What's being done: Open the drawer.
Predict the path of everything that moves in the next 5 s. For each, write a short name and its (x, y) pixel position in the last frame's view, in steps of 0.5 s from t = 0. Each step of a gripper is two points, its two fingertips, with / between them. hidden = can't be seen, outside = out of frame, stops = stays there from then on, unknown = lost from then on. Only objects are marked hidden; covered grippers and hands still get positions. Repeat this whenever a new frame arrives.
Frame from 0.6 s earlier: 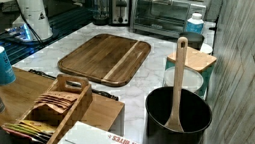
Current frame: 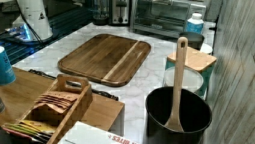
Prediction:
black robot gripper: outside outside (110, 39)/(126, 32) (103, 47)/(120, 39) (91, 60)/(109, 51) (80, 72)/(99, 62) (72, 74)/(93, 64) (66, 77)/(87, 66) (67, 83)/(88, 73) (68, 90)/(89, 79) (69, 96)/(90, 85)

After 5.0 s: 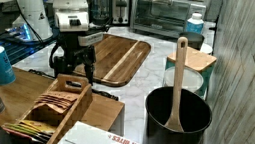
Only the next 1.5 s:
wooden drawer with black handle: (54, 106) (56, 104) (63, 97) (77, 83)
black robot gripper: (69, 96)/(90, 85) (72, 93)/(91, 83) (78, 85)/(96, 76) (89, 71)/(105, 63)

